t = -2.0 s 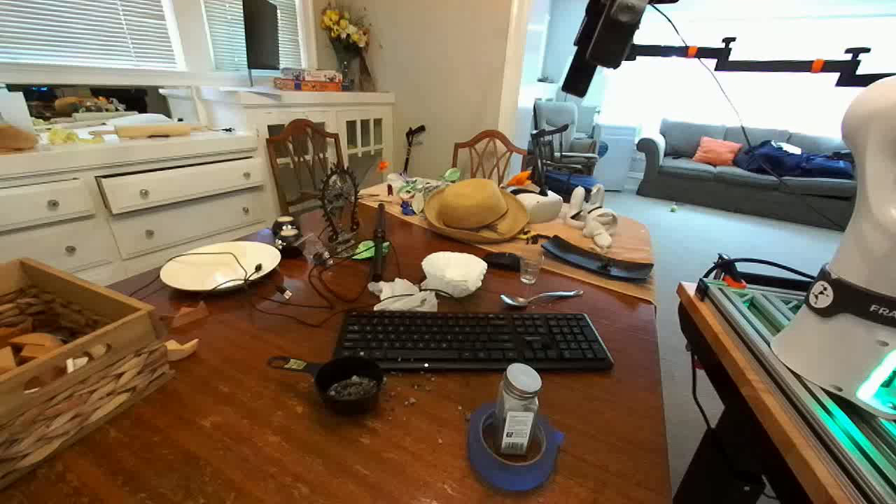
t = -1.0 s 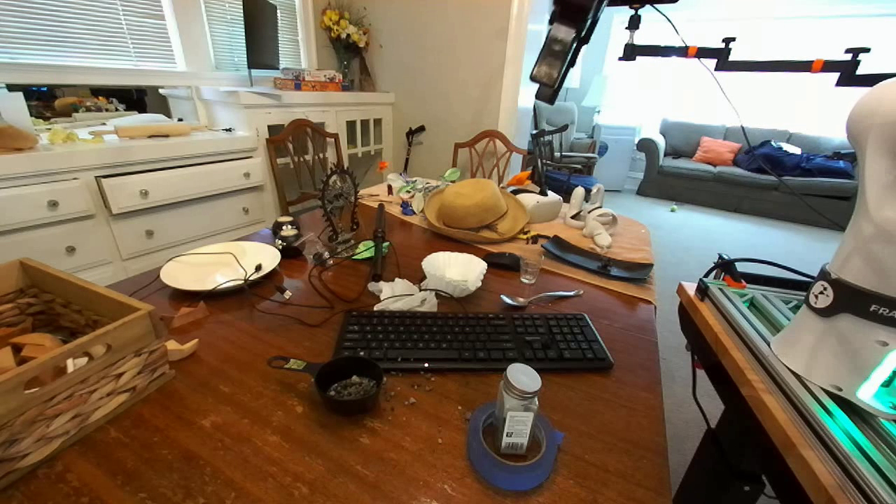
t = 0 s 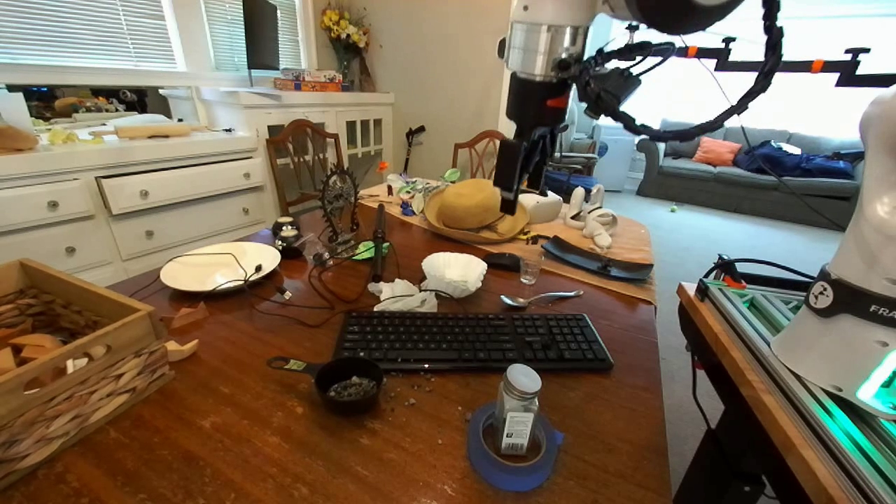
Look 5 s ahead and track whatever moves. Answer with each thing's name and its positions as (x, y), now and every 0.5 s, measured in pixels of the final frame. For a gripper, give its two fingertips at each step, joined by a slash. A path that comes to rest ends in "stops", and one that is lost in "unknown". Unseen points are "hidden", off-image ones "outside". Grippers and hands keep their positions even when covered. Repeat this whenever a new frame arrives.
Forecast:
black measuring cup: (342, 382) (342, 382) (342, 382) (339, 381) (336, 379) (332, 378) (315, 379) (287, 406) (269, 454) (288, 472) (284, 496)
gripper: (531, 188)/(508, 211) (494, 245)/(463, 275) (428, 288)/(390, 322) (380, 329)/(335, 365) (365, 344)/(324, 374) (356, 357)/(344, 366) (337, 356)/(335, 358) (314, 377)/(312, 379) (290, 430)/(288, 432) (301, 454)/(300, 456) (318, 502)/outside

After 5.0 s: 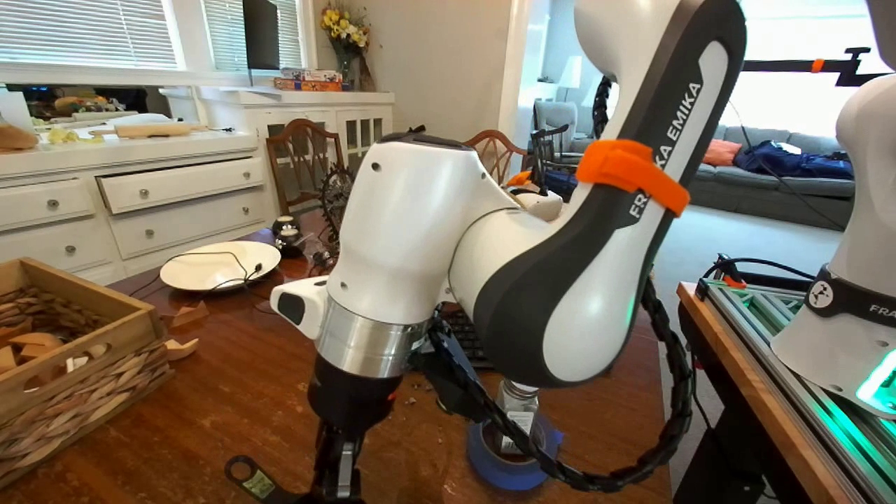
gripper: (318, 502)/outside (323, 490)/outside (335, 365)/(317, 421) (417, 259)/(394, 283) (472, 245)/(439, 264) (521, 274)/(477, 292) (546, 289)/(499, 300) (541, 290)/(495, 300) (537, 288)/(492, 299) (506, 275)/(462, 285) (461, 292)/(418, 301)

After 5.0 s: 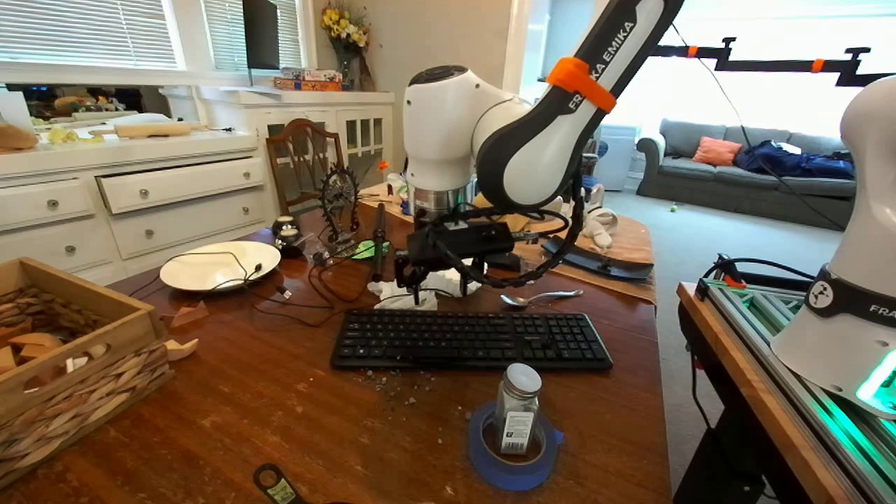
black keyboard: (472, 340) (472, 340) (472, 340) (472, 340) (472, 340) (472, 340) (472, 340) (478, 339) (495, 336) (513, 333) (529, 330)
crumpled white tissue: (403, 295) (403, 295) (403, 295) (403, 295) (403, 295) (403, 295) (403, 295) (406, 294) (413, 291) (421, 287) (431, 283)
gripper: (461, 292)/(418, 301) (445, 291)/(397, 297) (446, 290)/(396, 297) (418, 294)/(366, 304) (401, 295)/(352, 308) (392, 299)/(347, 309) (390, 299)/(344, 309) (383, 310)/(336, 321) (390, 320)/(345, 333) (401, 306)/(373, 317) (417, 300)/(407, 304)

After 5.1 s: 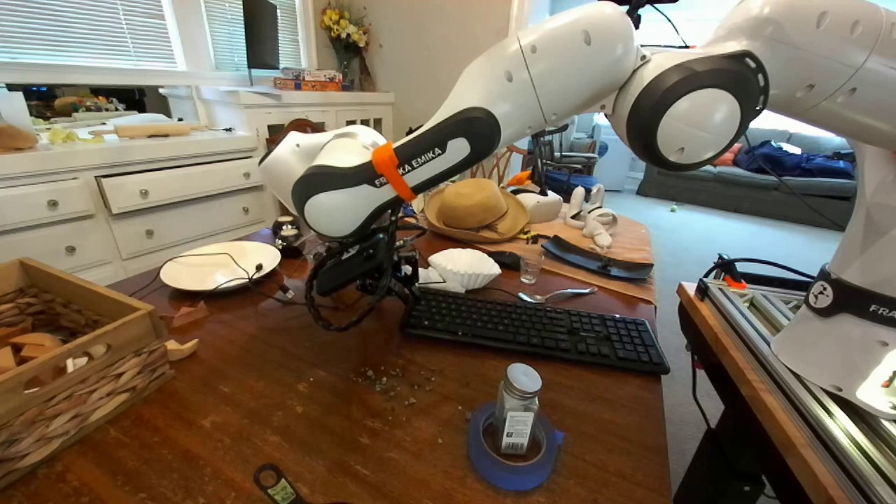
gripper: (419, 296)/(410, 300) (414, 284)/(390, 296) (409, 276)/(368, 303) (428, 290)/(398, 327) (436, 287)/(411, 327) (436, 288)/(409, 329) (450, 284)/(428, 326) (438, 281)/(415, 319) (447, 279)/(426, 318) (447, 279)/(430, 317) (460, 269)/(446, 305)

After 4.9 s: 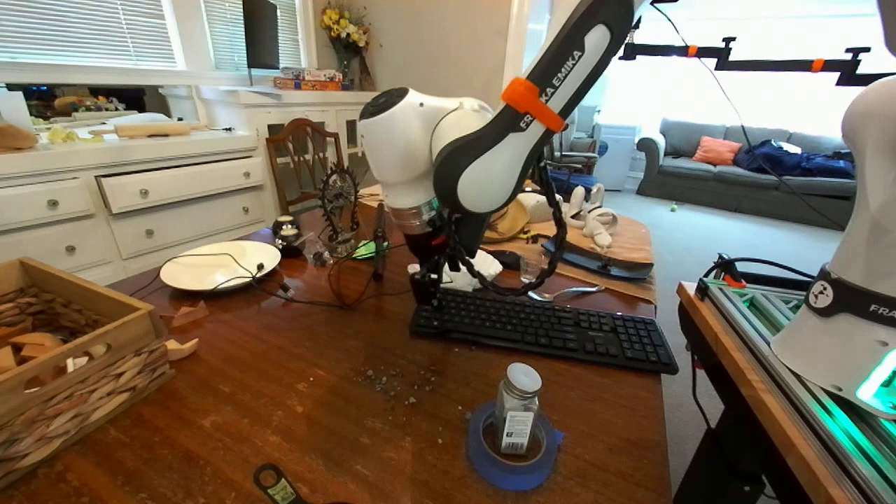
gripper: (453, 272)/(437, 308) (518, 251)/(518, 284) (540, 238)/(549, 272) (538, 240)/(550, 273) (575, 256)/(603, 286) (579, 275)/(614, 304) (577, 304)/(615, 338) (579, 305)/(614, 341) (587, 325)/(626, 363) (594, 348)/(641, 384) (593, 327)/(629, 367)

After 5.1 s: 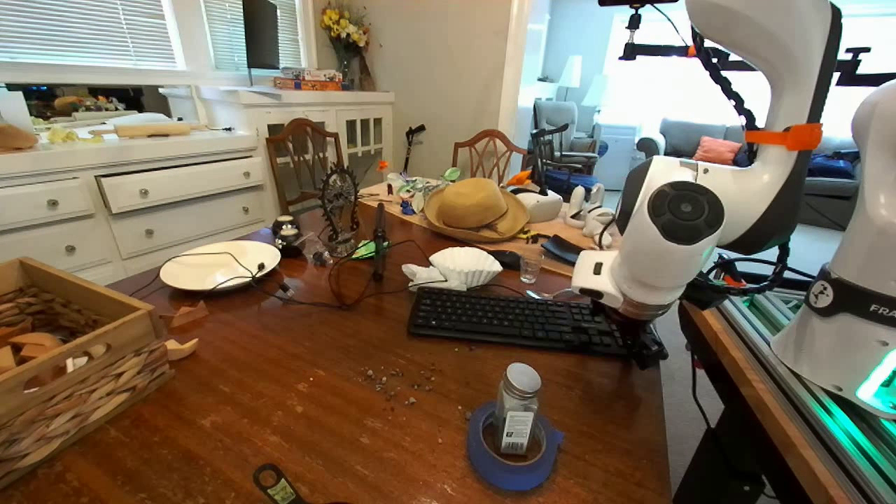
black keyboard: (535, 323) (523, 309) (518, 305) (518, 305) (518, 305) (518, 305) (518, 305) (518, 305) (514, 300) stops
crumpled white tissue: (431, 279) (420, 278) (417, 277) (417, 277) (417, 277) (417, 277) (417, 277) (417, 277) (415, 268) stops
metal spoon: (561, 294) (552, 282) (547, 277) (547, 277) hidden hidden hidden (547, 277) stops
gripper: (594, 317)/(625, 358) (599, 278)/(611, 319) (590, 295)/(612, 334) (549, 294)/(570, 334) (515, 290)/(530, 333) (490, 284)/(500, 327) (460, 297)/(465, 341) (447, 297)/(448, 340) (456, 286)/(450, 326) (468, 278)/(458, 316) (460, 273)/(453, 312)

